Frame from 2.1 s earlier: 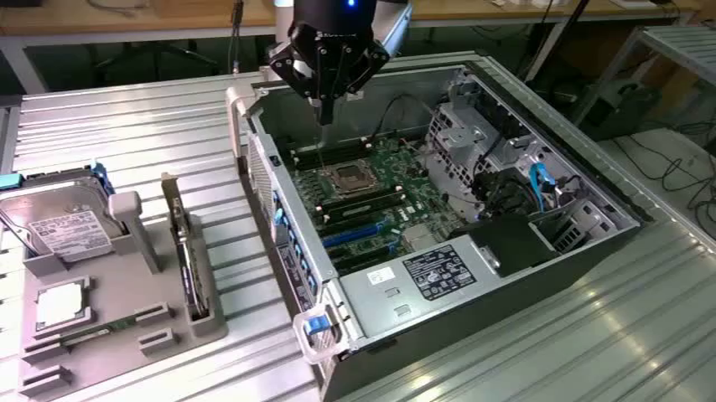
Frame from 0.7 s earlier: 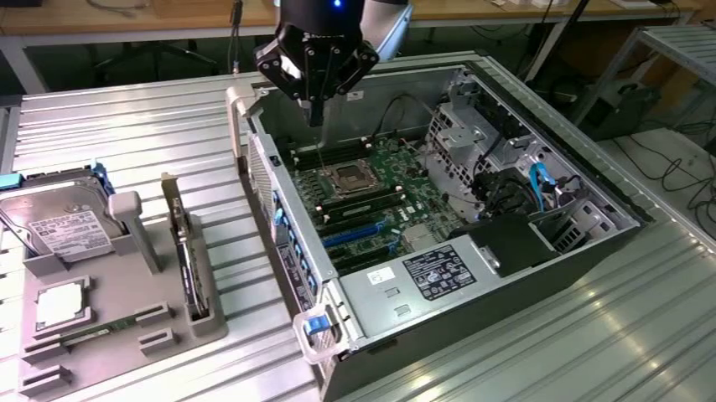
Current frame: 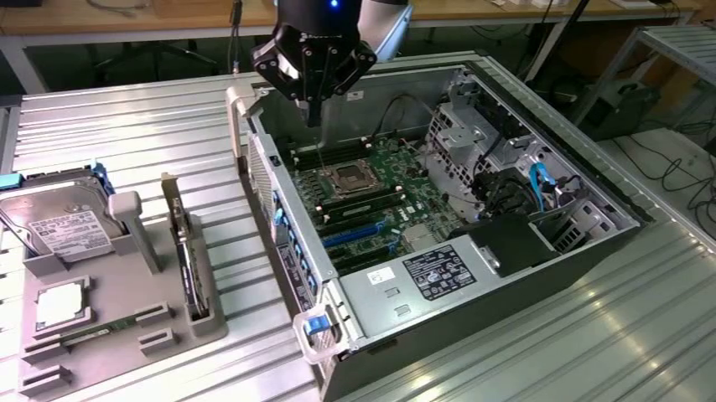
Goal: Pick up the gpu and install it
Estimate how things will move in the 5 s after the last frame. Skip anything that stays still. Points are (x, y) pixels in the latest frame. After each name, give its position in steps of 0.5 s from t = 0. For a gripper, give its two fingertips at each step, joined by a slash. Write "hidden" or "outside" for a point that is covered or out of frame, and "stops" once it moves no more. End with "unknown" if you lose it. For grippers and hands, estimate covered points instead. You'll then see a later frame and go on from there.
gripper: (312, 122)/(312, 122) (311, 122)/(311, 122) (309, 123)/(309, 123) (307, 123)/(307, 123) (306, 123)/(305, 123) (304, 124)/(303, 124) (302, 124)/(301, 124) (300, 124)/(300, 124) stops

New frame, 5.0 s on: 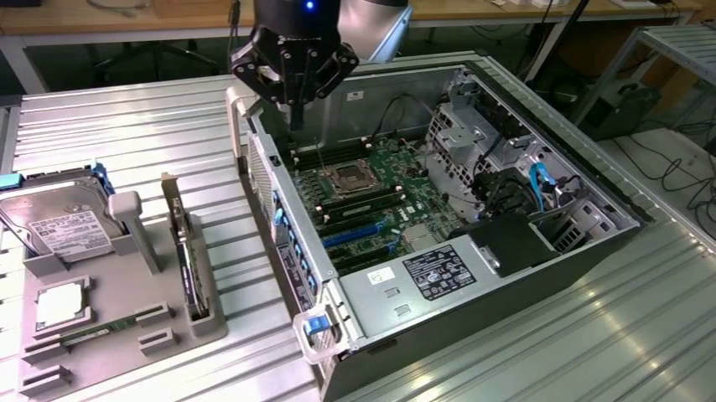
gripper: (296, 125)/(295, 125) (294, 126)/(293, 126) (292, 126)/(291, 126) (290, 126)/(290, 127) (289, 127)/(288, 127) (287, 127)/(287, 127) (286, 128)/(285, 128) (284, 128)/(283, 128) stops

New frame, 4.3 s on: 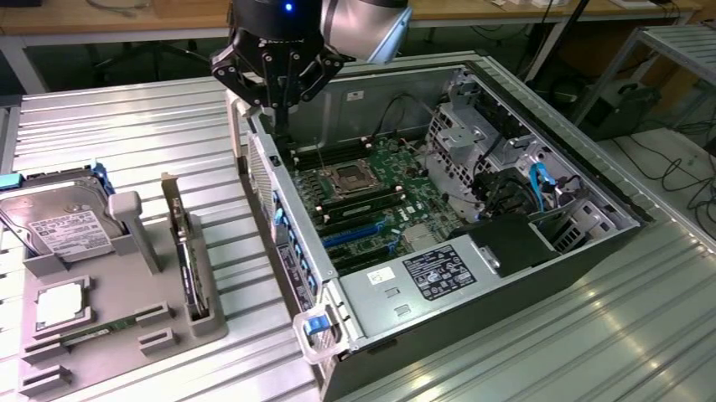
gripper: (281, 129)/(280, 129) (279, 129)/(279, 129) (277, 130)/(276, 130) (274, 130)/(274, 130) (272, 131)/(271, 131) (269, 131)/(269, 132) (267, 132)/(267, 132) (264, 133)/(264, 133) (262, 133)/(262, 133) stops

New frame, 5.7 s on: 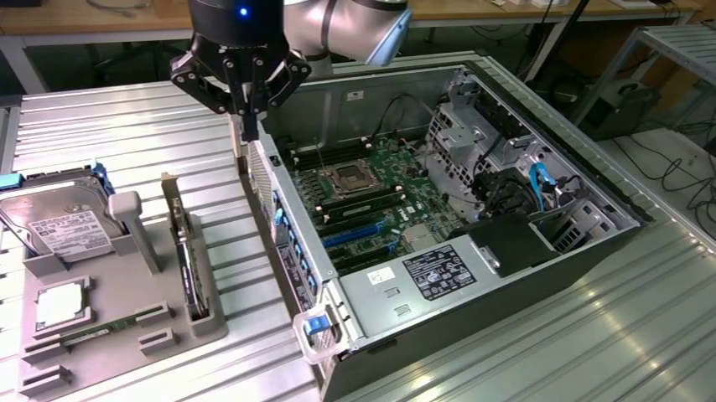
gripper: (252, 136)/(251, 136) (248, 137)/(247, 137) (245, 137)/(245, 137) (243, 138)/(242, 138) (240, 138)/(239, 138) (237, 139)/(236, 139) (232, 140)/(231, 140) (228, 141)/(227, 141) (224, 142)/(223, 142) (220, 143)/(219, 143) (216, 144)/(216, 144)

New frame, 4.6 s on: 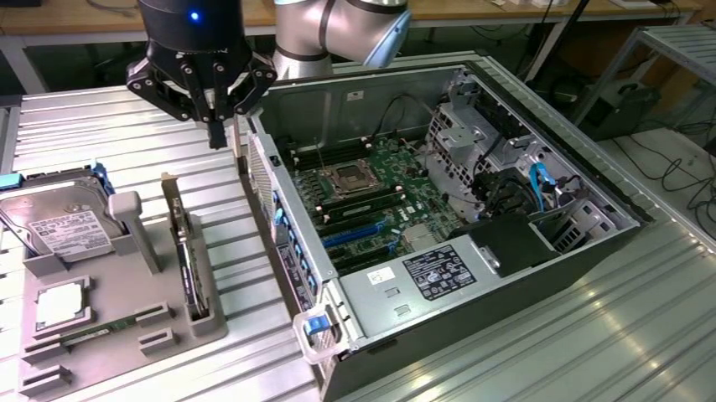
gripper: (219, 143)/(219, 143) (216, 144)/(215, 144) (211, 145)/(210, 145) (206, 146)/(206, 146) (202, 147)/(201, 147) (198, 148)/(198, 148) (194, 150)/(193, 150) (190, 154)/(189, 154) (186, 157)/(185, 158) (182, 161)/(181, 161) (176, 166)/(175, 166)

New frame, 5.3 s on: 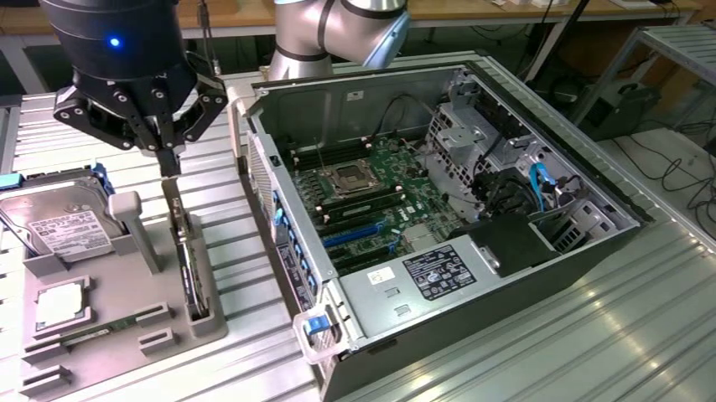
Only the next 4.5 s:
gripper: (172, 170)/(172, 170) (167, 178)/(167, 178) (161, 181)/(160, 181) (150, 183)/(150, 184) (149, 184)/(148, 184) (149, 184)/(148, 184) (149, 184)/(148, 184) (161, 182)/(136, 187) (173, 178)/(122, 188) (181, 174)/(111, 188)

